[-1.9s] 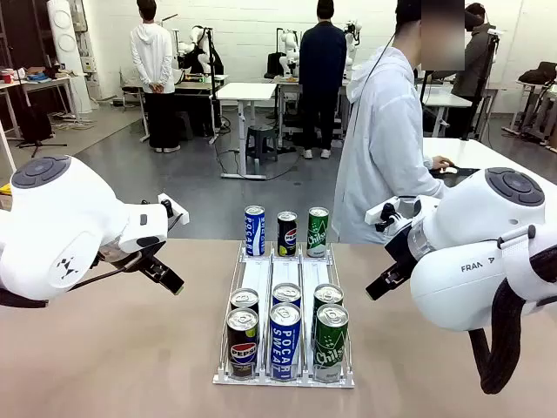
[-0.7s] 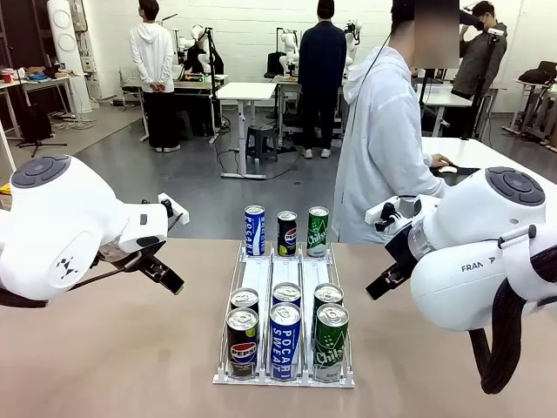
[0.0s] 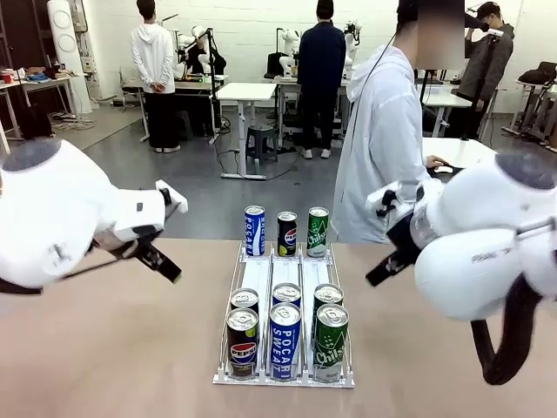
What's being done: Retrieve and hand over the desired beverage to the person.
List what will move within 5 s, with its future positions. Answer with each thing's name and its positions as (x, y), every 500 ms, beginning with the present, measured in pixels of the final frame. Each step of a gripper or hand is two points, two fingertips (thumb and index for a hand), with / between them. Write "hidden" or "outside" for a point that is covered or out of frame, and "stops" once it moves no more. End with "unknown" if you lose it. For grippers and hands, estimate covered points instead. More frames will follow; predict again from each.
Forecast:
black serving tray: (473, 186) (473, 186) (473, 186) (472, 186) (467, 185) (457, 178) (446, 176) (430, 177) (385, 176) (334, 174) (309, 174)
hand on the left: outside (497, 201)/(485, 207) (497, 201)/(485, 207) (496, 201)/(484, 207) (493, 200)/(480, 206) (478, 193)/(464, 198) (439, 188)/(426, 193) (400, 184)/(389, 188) (342, 177)/(334, 181) (280, 168)/(275, 173) (252, 162)/(249, 169)
hand on the right: (439, 166)/(447, 164) (438, 166)/(447, 164) (437, 165)/(447, 164) (431, 164)/(440, 163) (431, 162)/(439, 161) (431, 156)/(439, 155) (443, 156)/(453, 156) (444, 162)/(456, 161) (415, 166)/(424, 168) (380, 168)/(385, 176) (369, 170)/(371, 179)
robot's left gripper: (178, 281)/(150, 260) (135, 190)/(107, 170) (127, 163)/(96, 143) (105, 158)/(78, 142) (19, 119)/(3, 121) outside outside stops
robot's right gripper: (401, 265)/(372, 284) (453, 161)/(413, 179) (456, 142)/(415, 157) (493, 160)/(471, 167) outside outside stops

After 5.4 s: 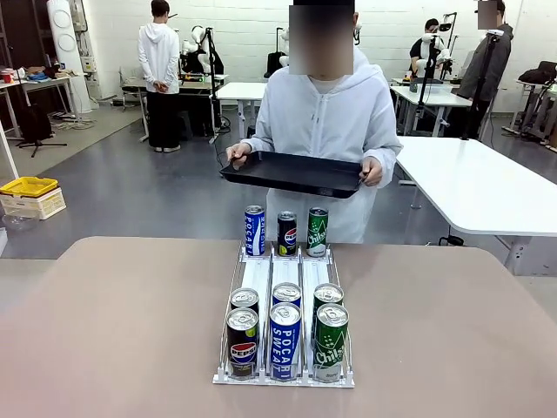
black serving tray: (293, 174) (286, 175) (281, 176) (277, 177) (283, 174) (290, 170) (286, 171) (279, 173) stops
black Pepsi can: (287, 233) (287, 233) (287, 233) (287, 233) (287, 233) (287, 233) (287, 233) (287, 233) (287, 207) (288, 166) (289, 141)
hand on the left: (238, 157)/(236, 166) (222, 160)/(221, 169) (213, 162)/(213, 171) (207, 165)/(207, 174) (219, 163)/(219, 172) (231, 162)/(231, 170) (227, 164)/(226, 173) (220, 166)/(220, 176) stops
hand on the right: (365, 171)/(365, 181) (357, 169)/(357, 178) (351, 168)/(351, 177) (346, 167)/(346, 177) (349, 164)/(350, 174) (353, 160)/(355, 172) (316, 180)/(321, 189) (285, 202)/(294, 214) (283, 183)/(293, 199) (284, 141)/(294, 156) (285, 113)/(294, 127)

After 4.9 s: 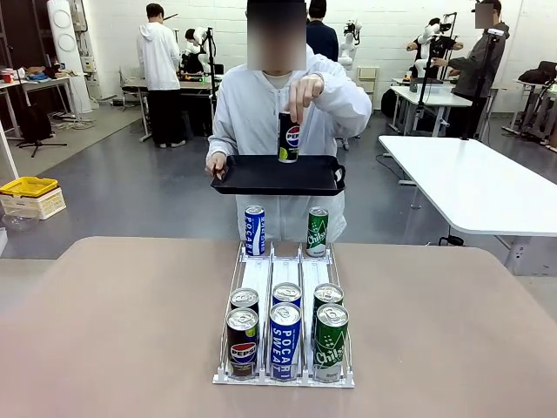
black serving tray: (278, 175) (278, 176) (278, 178) (279, 177) (284, 176) (282, 178) (280, 179) (282, 179) (287, 175) (292, 172) (294, 172)
black Pepsi can: (289, 137) (287, 159) (286, 216) (287, 234) stops
hand on the left: (218, 168)/(220, 178) (219, 168)/(221, 178) (220, 169)/(221, 178) (221, 167)/(222, 177) (225, 166)/(226, 176) (222, 169)/(223, 178) (219, 172)/(221, 181) (220, 171)/(221, 181) (225, 166)/(226, 176) (231, 161)/(231, 171) outside
hand on the right: (285, 109)/(294, 122) (285, 131)/(293, 145) (281, 192)/(291, 208) (301, 194)/(312, 209) (338, 164)/(353, 176) (338, 165)/(349, 179) (339, 166)/(345, 181) (342, 166)/(345, 182) (348, 165)/(350, 179) (353, 163)/(355, 177) (354, 160)/(357, 176)
robot's left gripper: outside outside outside outside outside (54, 163)/(28, 164) (172, 243)/(117, 232) (214, 241)/(157, 238) (208, 245)/(151, 241) (214, 251)/(157, 247) (242, 281)/(186, 277)

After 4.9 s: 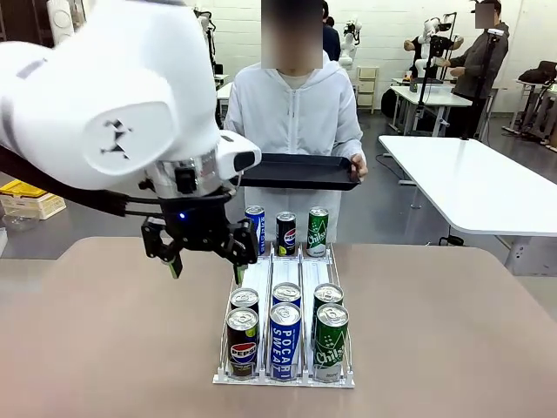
robot's left gripper: (237, 276)/(181, 271) (262, 303)/(208, 302) (264, 319)/(211, 317) (265, 322)/(212, 319) (264, 322)/(212, 319) (266, 326)/(214, 322) (264, 322)/(214, 320) (262, 322)/(212, 320) (263, 323)/(214, 321) (263, 328)/(214, 326) (247, 332)/(234, 331)

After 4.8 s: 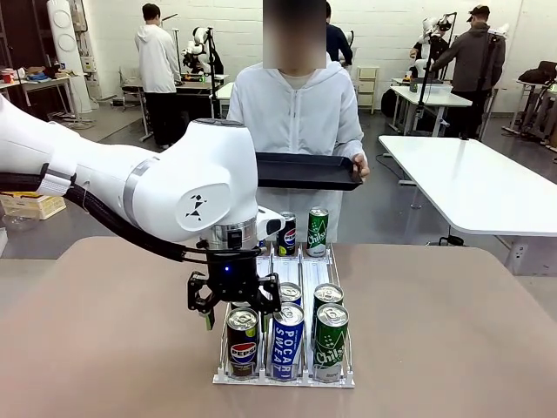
black serving tray: (294, 172) (294, 172) (294, 172) (294, 173) (294, 172) (292, 174) (289, 186) (286, 198) (283, 207) stops
black Pepsi can: (243, 343) (241, 342) (239, 341) (234, 237) (249, 168) (275, 159) (276, 159) (277, 160) (278, 160) (278, 160) (276, 165)
black Pepsi can: (245, 320) (245, 320) (245, 320) (243, 335) (242, 343) stops
hand on the left: outside outside outside outside outside (238, 154)/(227, 172) (229, 162)/(217, 184) (220, 170)/(207, 196) (212, 180)/(198, 206) stops
hand on the right: (356, 160)/(359, 174) (356, 160)/(359, 174) (355, 160)/(359, 175) (353, 159)/(357, 176) (353, 156)/(357, 175) (355, 156)/(359, 178) (359, 165)/(364, 191) (364, 174)/(368, 204) (361, 181)/(368, 212) stops
robot's left gripper: (259, 330)/(220, 328) (255, 331)/(229, 330) (256, 331)/(226, 330) (242, 239)/(206, 235) (267, 149)/(233, 147) (294, 148)/(264, 146) stops

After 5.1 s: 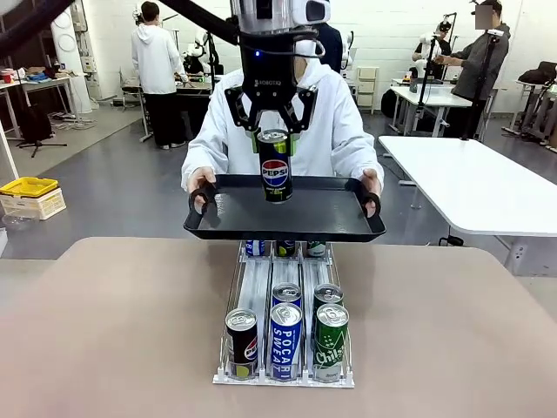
black serving tray: (285, 208) (287, 210) (286, 210) (288, 209) (289, 208) (290, 209) (290, 198) (287, 173) (284, 167) (285, 173) (284, 175)
black Pepsi can: (275, 166) (263, 176) (251, 179) (251, 185) (252, 190) (253, 192) (254, 181) (256, 155) (257, 152) (259, 159) (258, 161)
hand on the left: (214, 181)/(199, 208) (217, 181)/(203, 208) (216, 180)/(202, 206) (218, 180)/(204, 205) (220, 180)/(206, 204) (221, 180)/(207, 206) (222, 171)/(209, 192) (223, 150)/(214, 168) (224, 152)/(220, 164) (225, 161)/(221, 172) (224, 168)/(222, 177)
hand on the right: (364, 180)/(371, 212) (368, 183)/(374, 215) (368, 183)/(374, 216) (368, 182)/(375, 215) (368, 182)/(375, 214) (367, 182)/(375, 215) (366, 175)/(372, 205) (353, 156)/(361, 179) (343, 160)/(351, 173) (346, 169)/(350, 179) (343, 171)/(348, 180)
robot's left gripper: (292, 153)/(262, 151) (278, 166)/(250, 163) (265, 170)/(240, 167) (265, 177)/(241, 173) (267, 180)/(241, 176) (274, 175)/(235, 168) (276, 157)/(236, 151) (224, 123)/(190, 118) (151, 186)/(121, 178) (151, 180)/(116, 175) (153, 180)/(117, 174)

